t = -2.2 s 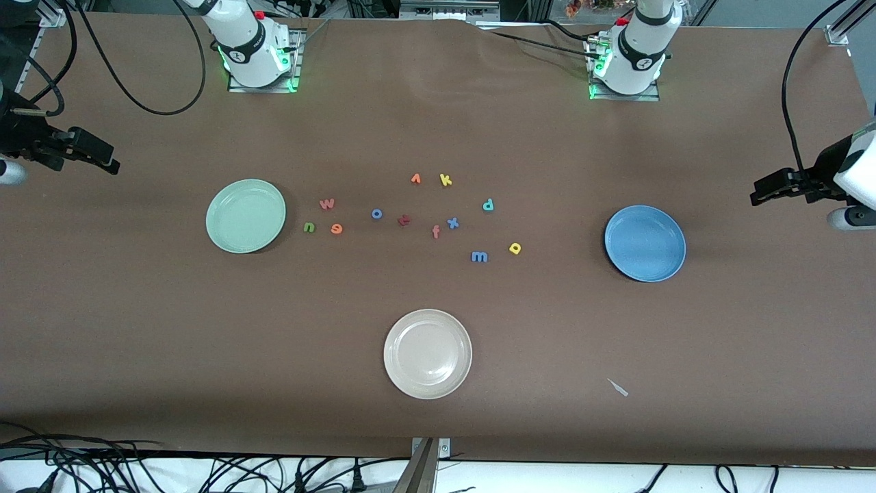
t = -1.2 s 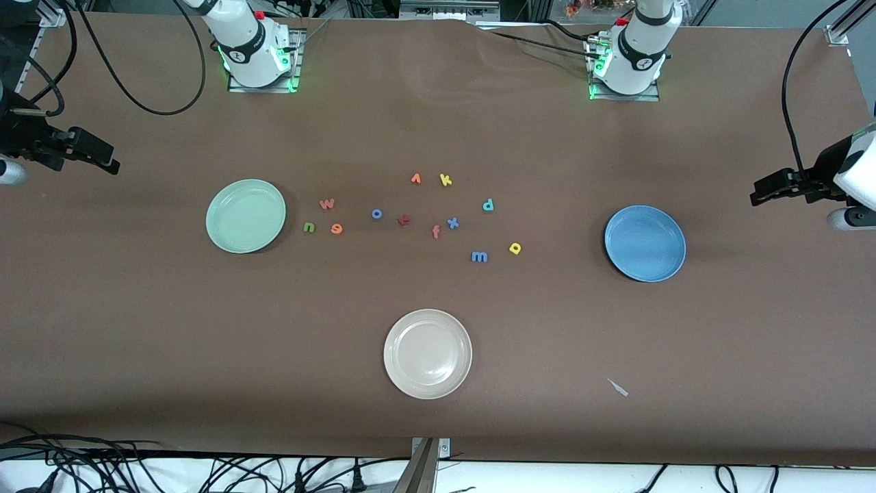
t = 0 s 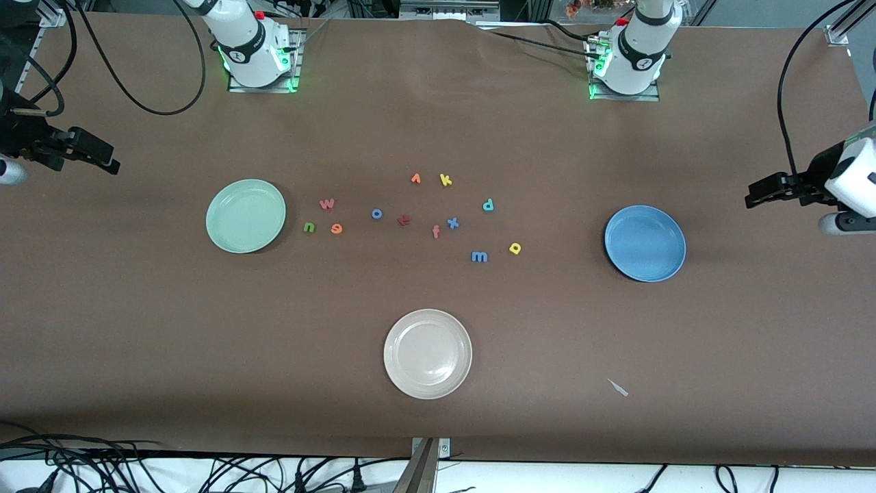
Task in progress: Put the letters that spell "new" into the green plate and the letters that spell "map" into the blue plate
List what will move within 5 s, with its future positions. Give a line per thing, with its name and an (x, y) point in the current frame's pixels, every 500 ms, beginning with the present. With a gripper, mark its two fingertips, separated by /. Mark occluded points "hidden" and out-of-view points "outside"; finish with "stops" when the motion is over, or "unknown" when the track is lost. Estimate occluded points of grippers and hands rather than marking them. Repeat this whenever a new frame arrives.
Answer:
robot's left gripper: (749, 202)/(799, 200) (685, 209)/(732, 211) (675, 211)/(722, 211) (702, 199)/(751, 199) (708, 196)/(758, 195) (708, 195)/(757, 194) (707, 195)/(757, 194) (707, 195)/(756, 194) (707, 195)/(756, 194) (705, 195)/(754, 195) (611, 209)/(656, 209)

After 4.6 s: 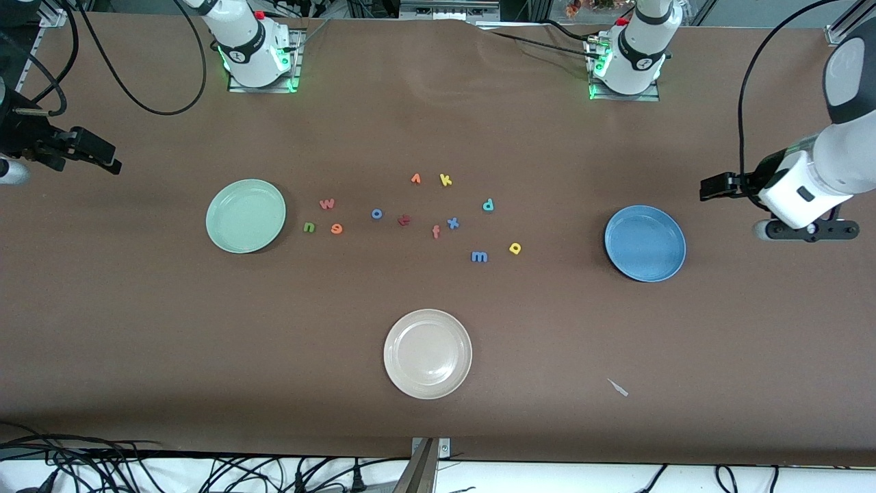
robot's left gripper: (701, 195)/(751, 195) (597, 211)/(642, 211) (519, 224)/(556, 222) (499, 239)/(534, 233) (495, 249)/(526, 244) (498, 248)/(523, 244) (502, 247)/(520, 244) (506, 247)/(517, 245) (517, 248)/(528, 246) (593, 246)/(606, 248) (630, 239)/(642, 243)
robot's right gripper: (66, 167)/(117, 170) (67, 167)/(118, 170) (104, 175)/(150, 184) (183, 200)/(222, 219) (255, 187)/(277, 218) (300, 184)/(308, 217) (314, 184)/(318, 214) (326, 185)/(330, 212) (327, 189)/(331, 214) (328, 201)/(330, 213) (302, 199)/(305, 207)

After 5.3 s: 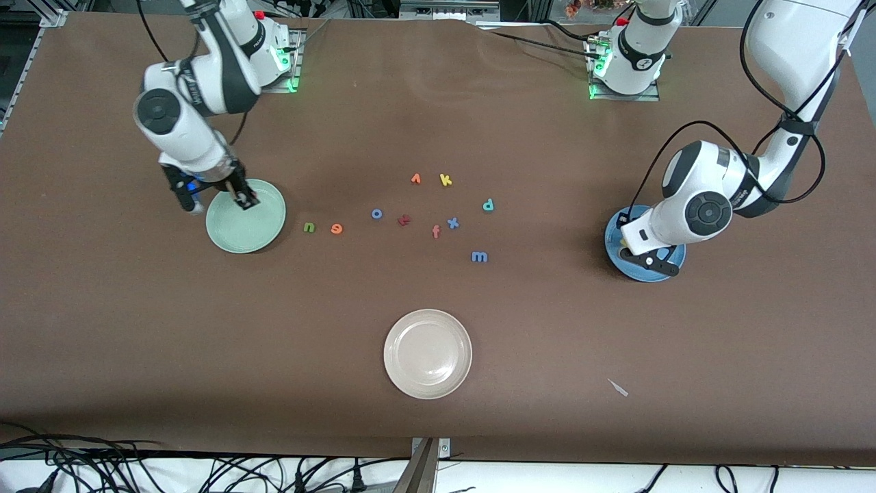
teal letter p: (487, 205) (487, 205) (487, 205) hidden hidden hidden hidden hidden hidden hidden (638, 240)
robot's left gripper: (626, 230)/(642, 236) (588, 220)/(625, 226) (500, 202)/(536, 201) (478, 205)/(511, 201) (482, 207)/(502, 203) (481, 203)/(491, 201) (505, 215)/(515, 213) (589, 231)/(600, 232) (636, 233)/(647, 238) (599, 234)/(632, 242) (522, 248)/(555, 235)
robot's right gripper: (251, 196)/(256, 204) (235, 196)/(240, 204) (234, 193)/(250, 212) (252, 215)/(284, 226) (284, 228)/(306, 233) (285, 232)/(308, 237) (295, 228)/(318, 232) (301, 229)/(314, 232) (287, 225)/(296, 227) (252, 223)/(262, 225) (252, 218)/(270, 223)

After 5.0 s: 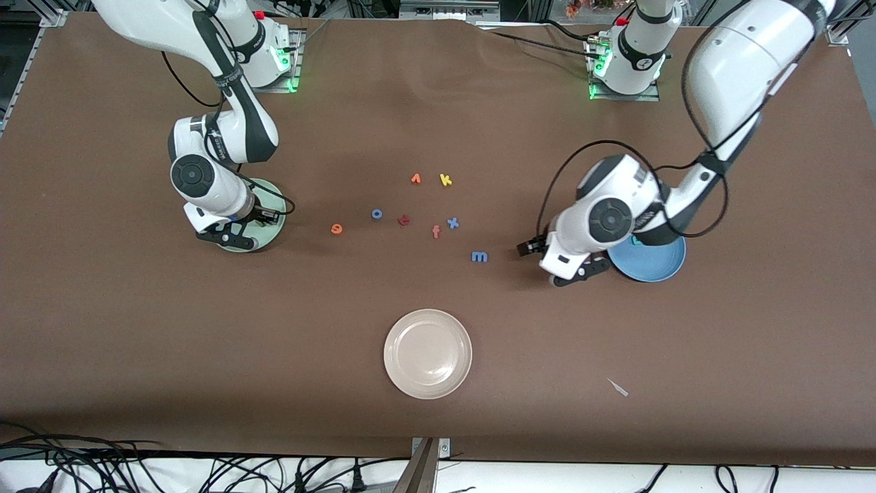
orange letter e: (337, 229) (337, 229) hidden hidden hidden hidden hidden hidden hidden (239, 223) (239, 223)
blue letter m: (479, 256) (479, 256) (479, 256) hidden hidden hidden hidden hidden hidden (626, 248) (626, 248)
robot's left gripper: (527, 247)/(561, 236) (492, 261)/(510, 232) (479, 266)/(488, 234) (477, 272)/(482, 240) (476, 267)/(478, 255) (493, 258)/(498, 249) (555, 251)/(564, 244) (612, 243)/(623, 242) (628, 242)/(650, 246) (647, 241)/(687, 247) (665, 240)/(706, 243)
robot's right gripper: (253, 218)/(270, 222) (277, 220)/(311, 232) (320, 225)/(346, 243) (327, 224)/(348, 240) (335, 231)/(343, 237) (296, 230)/(305, 236) (234, 226)/(244, 230) (227, 220)/(243, 226) (205, 215)/(239, 229) (179, 210)/(219, 221) (90, 196)/(139, 193)

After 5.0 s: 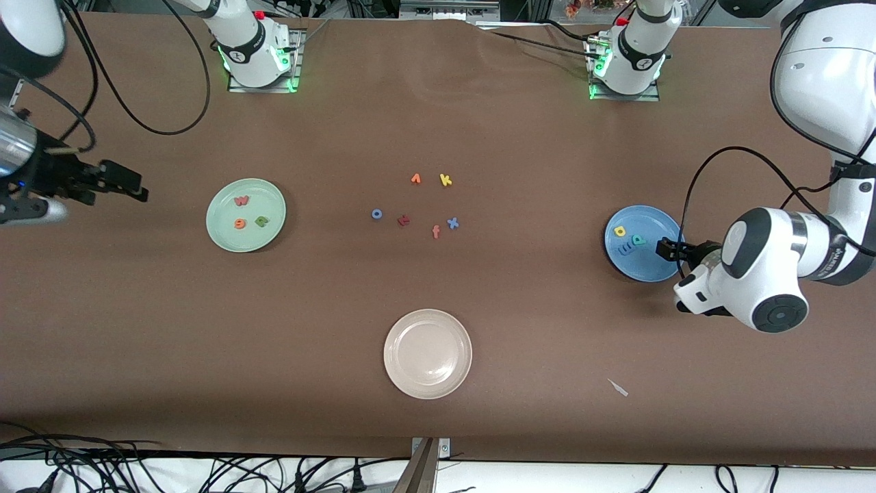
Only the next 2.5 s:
robot's left gripper: (665, 240)/(706, 243) (695, 235)/(737, 231) (748, 199)/(798, 193) (723, 186)/(774, 183) (726, 186)/(777, 183) (731, 182)/(783, 179)
robot's right gripper: (96, 200)/(144, 197) (84, 191)/(135, 186) (55, 171)/(106, 168) (47, 174)/(100, 171) (46, 171)/(100, 168) (54, 171)/(108, 167)

